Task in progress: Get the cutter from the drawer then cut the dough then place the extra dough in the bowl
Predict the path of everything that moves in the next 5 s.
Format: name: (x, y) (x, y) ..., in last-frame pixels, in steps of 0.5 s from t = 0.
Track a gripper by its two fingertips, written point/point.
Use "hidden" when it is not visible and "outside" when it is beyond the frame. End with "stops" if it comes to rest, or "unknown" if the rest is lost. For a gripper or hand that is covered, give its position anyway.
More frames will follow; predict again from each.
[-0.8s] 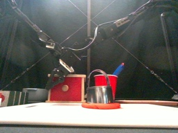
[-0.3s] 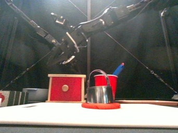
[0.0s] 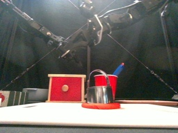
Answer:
metal cutter with handle: (100, 89) (100, 89) (100, 89) (100, 89) (100, 89) (100, 89) (100, 89) (100, 89) (100, 90) (101, 91) (101, 92)
robot's left gripper: (84, 62)/(85, 62) (86, 41)/(87, 39) (87, 49)/(89, 37) (97, 69)/(103, 59) (94, 75)/(100, 67) (94, 78)/(100, 72) (94, 78)/(101, 74) (95, 81)/(99, 78) (94, 88)/(99, 87) (92, 102)/(97, 102) (93, 108)/(99, 109)
robot's right gripper: (67, 43)/(67, 44) (97, 44)/(95, 50) (112, 44)/(105, 52) (118, 57)/(108, 63) (109, 70)/(98, 73) (108, 76)/(99, 78) (107, 76)/(100, 78) (107, 77)/(100, 79) (110, 84)/(103, 85) (109, 91)/(105, 91) (110, 98)/(106, 98)

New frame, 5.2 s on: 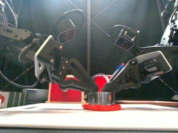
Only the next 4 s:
metal cutter with handle: (101, 92) (101, 92) (98, 91) (93, 91) (93, 90) (95, 90) stops
red dough: (102, 107) (102, 107) (98, 106) (95, 105) (95, 105) (96, 105) stops
robot's left gripper: (93, 108)/(98, 109) (90, 114)/(95, 116) (92, 96)/(97, 95) (90, 89)/(93, 90) (90, 85)/(91, 86) (88, 66)/(88, 64) (78, 84)/(77, 86) (87, 92)/(87, 95) (86, 100)/(86, 105)
robot's right gripper: (110, 98)/(106, 98) (110, 97)/(106, 97) (105, 87)/(100, 88) (102, 83)/(97, 85) (103, 81)/(98, 83) (103, 78)/(97, 82) (96, 68)/(91, 73) (93, 66)/(89, 73) (94, 67)/(89, 73)

